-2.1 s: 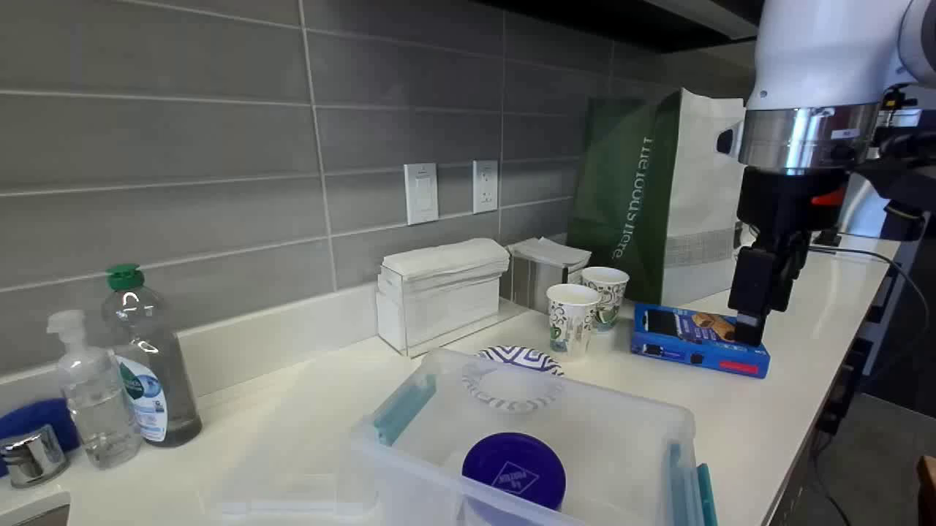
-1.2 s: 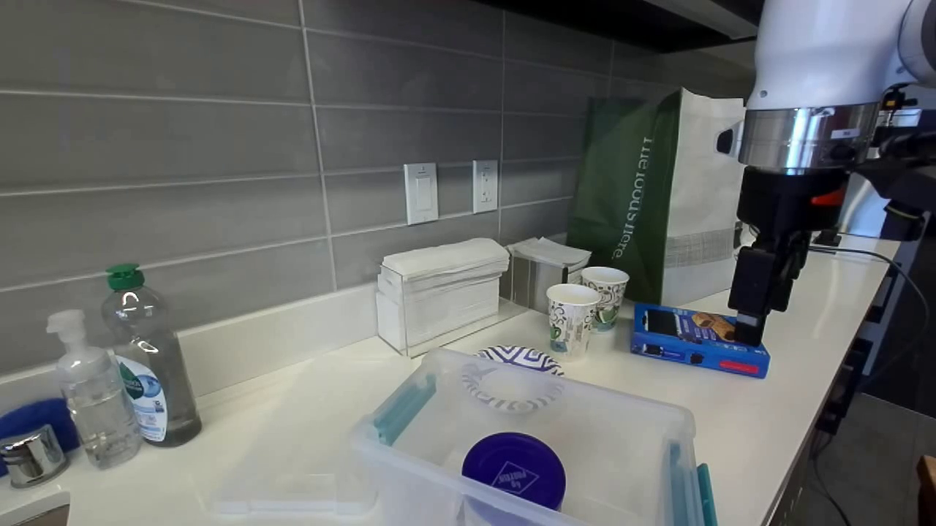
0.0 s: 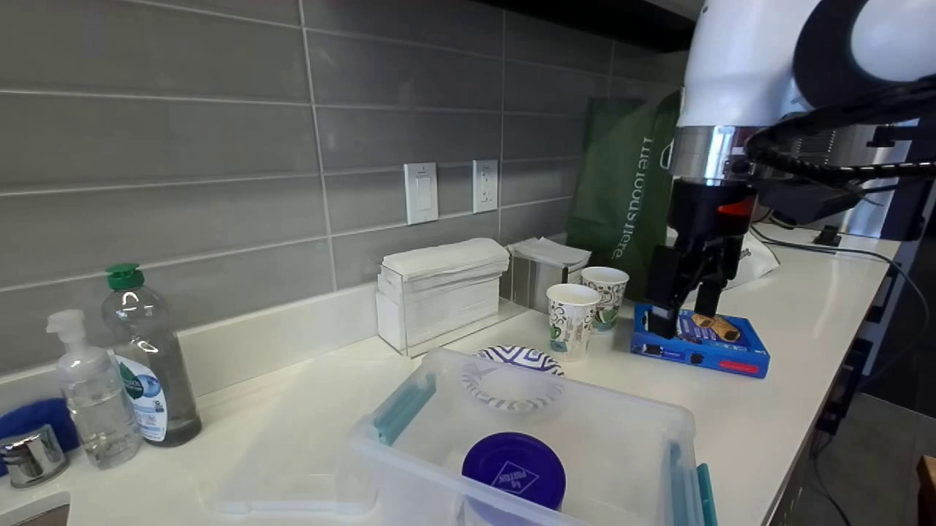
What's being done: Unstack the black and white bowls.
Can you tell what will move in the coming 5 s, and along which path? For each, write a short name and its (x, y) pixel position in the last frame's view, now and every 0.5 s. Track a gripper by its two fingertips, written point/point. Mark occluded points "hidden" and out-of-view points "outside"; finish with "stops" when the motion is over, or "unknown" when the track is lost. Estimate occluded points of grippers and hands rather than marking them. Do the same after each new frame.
gripper: (702, 316)/(665, 336) (666, 336)/(612, 348) (617, 353)/(565, 356) (588, 366)/(552, 366) (572, 374)/(543, 374) (567, 374)/(542, 374) stops

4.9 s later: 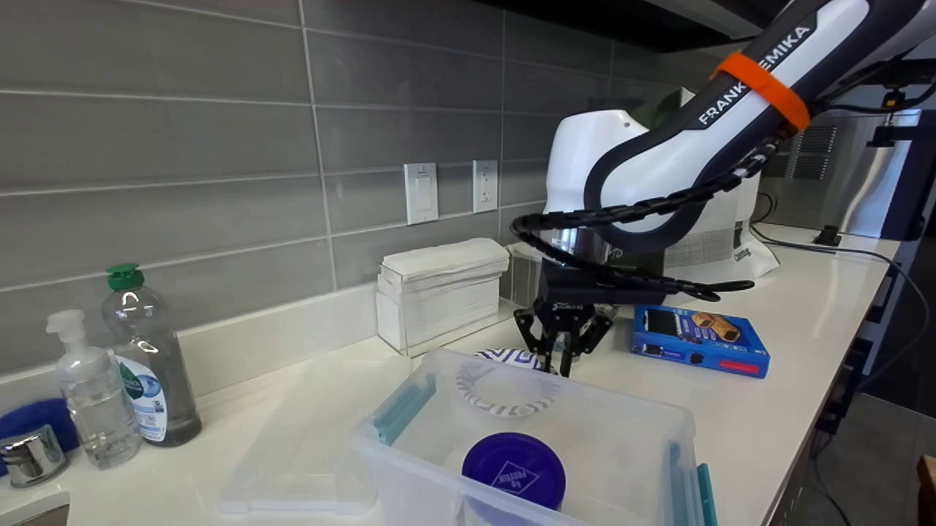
patterned paper bowl: (509, 383) (507, 383) (506, 380) (511, 364) (516, 348) (550, 350) (606, 377) (646, 423) (655, 434) stops
gripper: (562, 375)/(544, 375) (557, 376)/(550, 376) (552, 371)/(550, 371) (549, 352)/(547, 352) (553, 333)/(550, 333) (591, 318)/(586, 318) (648, 342)/(644, 342) (688, 371)/(682, 371) (693, 381)/(686, 381) (668, 378)/(661, 378) (628, 397)/(627, 397)

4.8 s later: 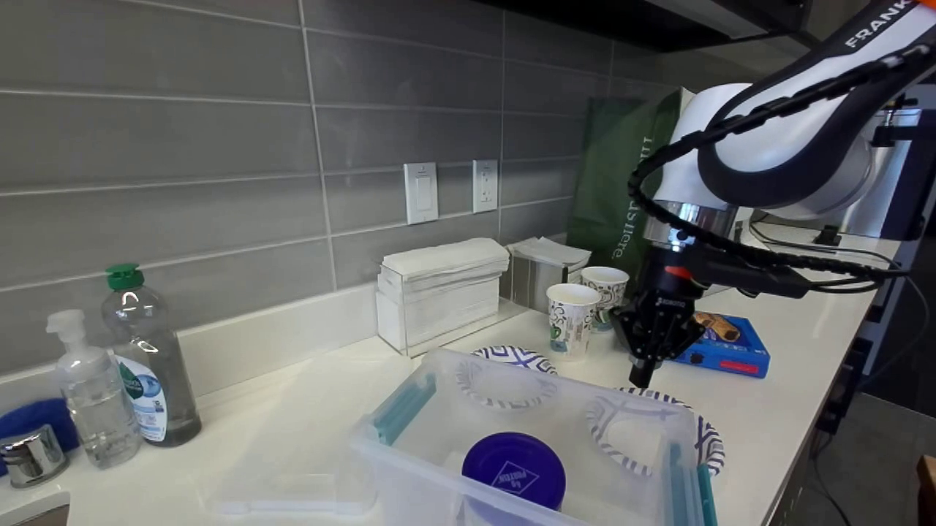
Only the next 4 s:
patterned paper bowl: (655, 434) (655, 434) (658, 429) (660, 418) (662, 400) (663, 389) stops
gripper: (640, 385)/(638, 385) (620, 418)/(619, 418) (628, 437)/(627, 437) (634, 422)/(633, 422) (640, 401)/(639, 401) (640, 391)/(640, 391) (644, 348)/(642, 347) (705, 273)/(678, 282) (795, 156)/(758, 163)

